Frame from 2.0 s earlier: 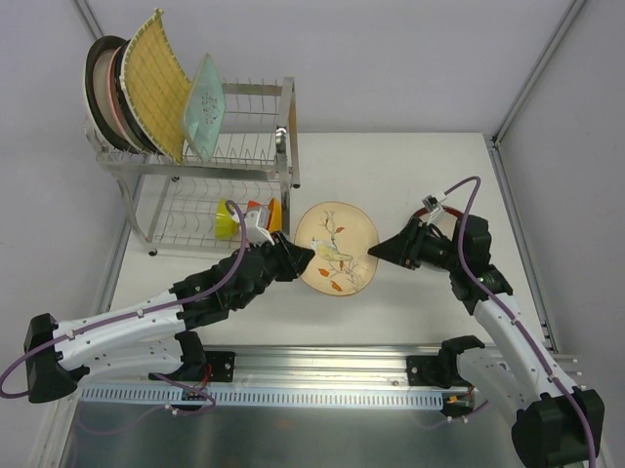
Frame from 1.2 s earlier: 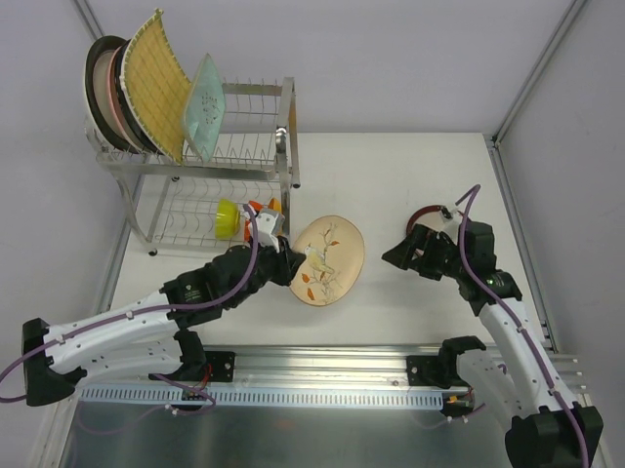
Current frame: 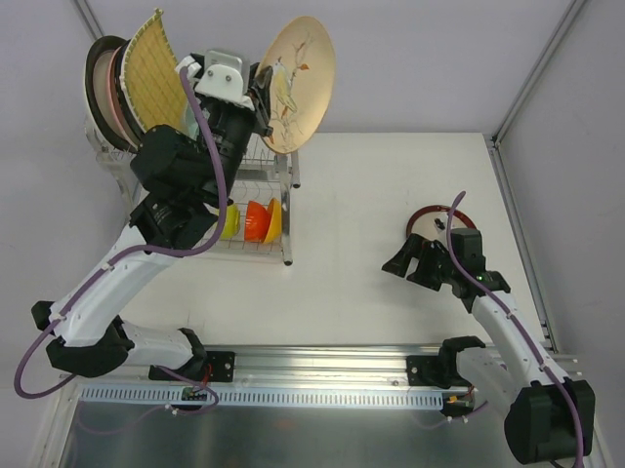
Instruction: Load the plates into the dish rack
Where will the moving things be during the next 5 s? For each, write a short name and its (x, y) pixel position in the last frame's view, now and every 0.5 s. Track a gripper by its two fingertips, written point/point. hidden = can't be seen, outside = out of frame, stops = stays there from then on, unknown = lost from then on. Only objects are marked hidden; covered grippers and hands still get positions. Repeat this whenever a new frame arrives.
beige plate with bird pattern: (295, 85) (262, 80) (230, 76) (215, 83) (216, 94) (217, 99) stops
robot's left gripper: (260, 61)/(267, 63) (209, 32)/(217, 33) (193, 38)/(200, 39) (205, 63)/(211, 64) (203, 71)/(209, 73) (198, 74)/(207, 76) (180, 63)/(202, 66) (150, 60)/(206, 68) (160, 152)/(208, 164) (196, 232)/(231, 241) (197, 248)/(230, 252)
robot's right gripper: (384, 267)/(408, 276) (383, 269)/(407, 278) (382, 270)/(406, 280) (382, 270)/(405, 280) (381, 269)/(404, 279) (381, 269)/(404, 279) (381, 269)/(404, 279) (383, 268)/(406, 278) (397, 252)/(425, 262) (413, 255)/(442, 266) (407, 246)/(436, 252)

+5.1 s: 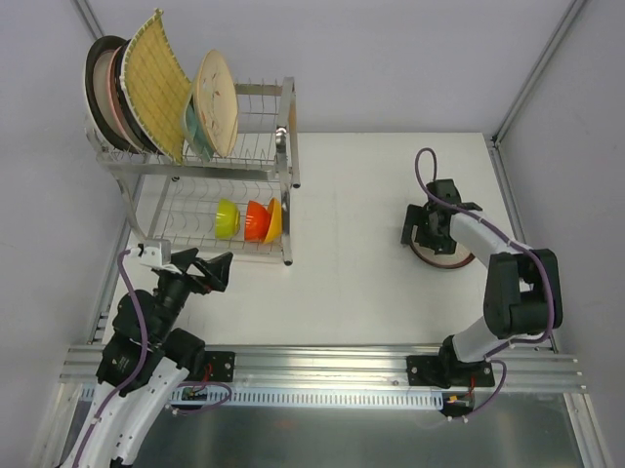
cream plate with dark red rim: (441, 237) (404, 244) (382, 249) (382, 249) (382, 249) (381, 249) (380, 249) (379, 249) (378, 248) (375, 237) (369, 229)
robot's left gripper: (196, 247)/(229, 252) (192, 248)/(226, 250) (196, 248)/(230, 250) (201, 250)/(235, 252) (204, 251)/(237, 253) (206, 251)/(239, 254) (225, 256)/(255, 259) (251, 259)/(277, 260) (285, 259)/(315, 262) (297, 255)/(330, 255) (313, 243)/(345, 241)
robot's right gripper: (405, 245)/(435, 251) (357, 244)/(384, 242) (333, 241)/(360, 239) (394, 245)/(422, 256) (405, 254)/(425, 272) (401, 244)/(415, 261) (406, 253)/(411, 260) (406, 260)/(407, 260) (406, 262)/(407, 263) (405, 251)/(405, 251) (399, 244)/(399, 245)

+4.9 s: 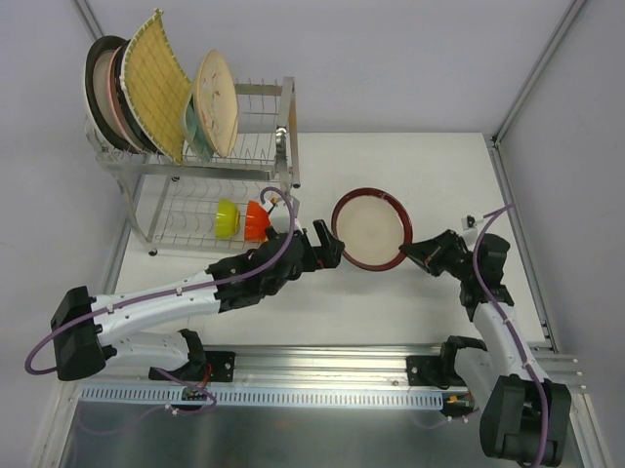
cream plate with dark red rim: (372, 229) (363, 232) (358, 237) (358, 238) (359, 241) (350, 249) (350, 230) (351, 183) (321, 102) (259, 55) (237, 60)
robot's left gripper: (310, 245)/(343, 243) (321, 239)/(349, 237) (335, 238)/(346, 238) (337, 237)/(345, 237) (337, 239)/(344, 240) (332, 240)/(339, 242) (337, 220)/(344, 223) (335, 168)/(343, 173) (302, 92)/(313, 97) (232, 53)/(243, 54) (214, 56)/(225, 57)
robot's right gripper: (401, 246)/(401, 246) (391, 245)/(391, 245) (388, 247)/(388, 247) (388, 249)/(388, 249) (387, 253)/(387, 253) (386, 253)/(390, 257) (386, 254)/(399, 263) (390, 257)/(408, 268) stops

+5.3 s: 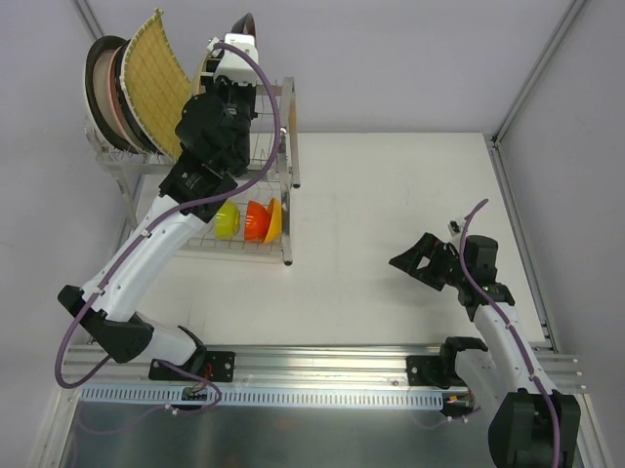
cream plate with dark red rim: (240, 70) (243, 81) (243, 89) (242, 97) (241, 101) stops
robot's left gripper: (226, 66)/(236, 67) (230, 73)/(239, 74) (234, 81)/(243, 83) (229, 93)/(238, 94) (226, 97)/(235, 98) (219, 95)/(232, 96) (207, 88)/(237, 89) (180, 91)/(229, 95) (158, 169)/(202, 182) (129, 247)/(169, 253) (135, 265)/(175, 261)
robot's right gripper: (391, 261)/(410, 272) (392, 263)/(412, 275) (392, 264)/(413, 276) (392, 264)/(413, 276) (392, 265)/(413, 277) (392, 265)/(413, 278) (392, 265)/(413, 278) (396, 252)/(418, 263) (419, 230)/(447, 238) (445, 252)/(482, 255) (453, 266)/(493, 270)

